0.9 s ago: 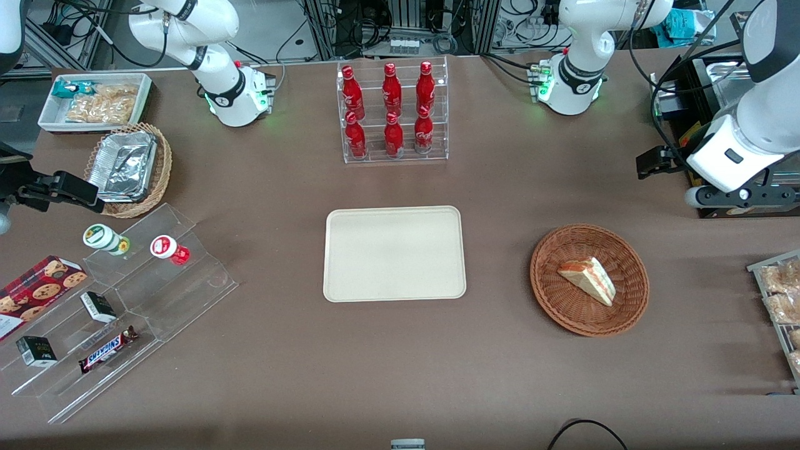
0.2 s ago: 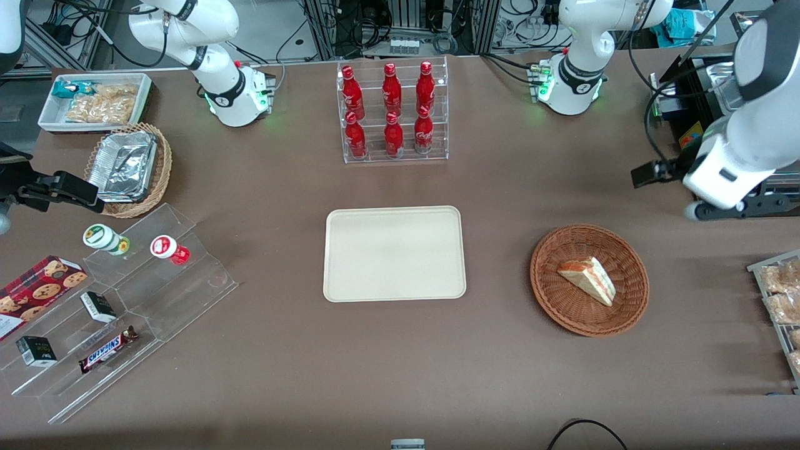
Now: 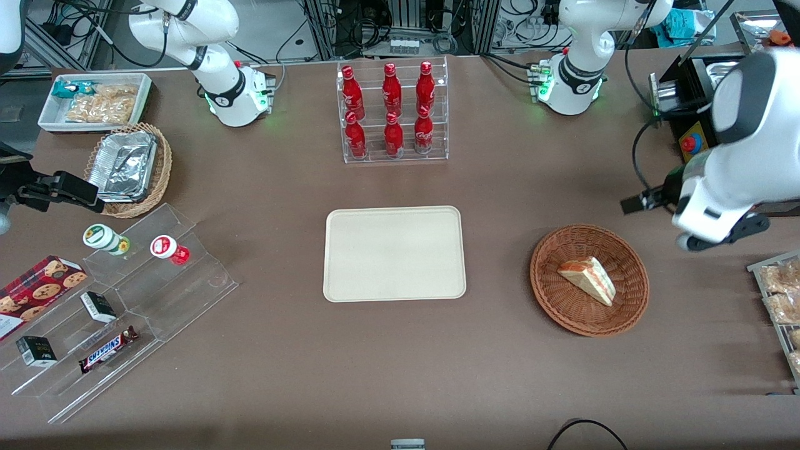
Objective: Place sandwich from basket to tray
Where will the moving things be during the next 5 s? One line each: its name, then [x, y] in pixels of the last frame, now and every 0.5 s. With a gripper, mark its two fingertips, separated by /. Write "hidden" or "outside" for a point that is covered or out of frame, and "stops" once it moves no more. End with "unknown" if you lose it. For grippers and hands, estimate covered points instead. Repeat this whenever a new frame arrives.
wrapped triangular sandwich: [589, 279] [589, 279] [589, 279] [589, 278] [569, 269] [502, 263] [430, 257] [396, 246] stops
gripper: [626, 207]/[669, 192] [600, 265]/[631, 240] [584, 281]/[606, 255] [580, 277]/[597, 255] [584, 267]/[591, 259] [490, 244]/[496, 240] [412, 242]/[419, 240] [395, 233]/[403, 233] [387, 233]/[409, 232] [427, 232]/[466, 227] [545, 216]/[588, 214]

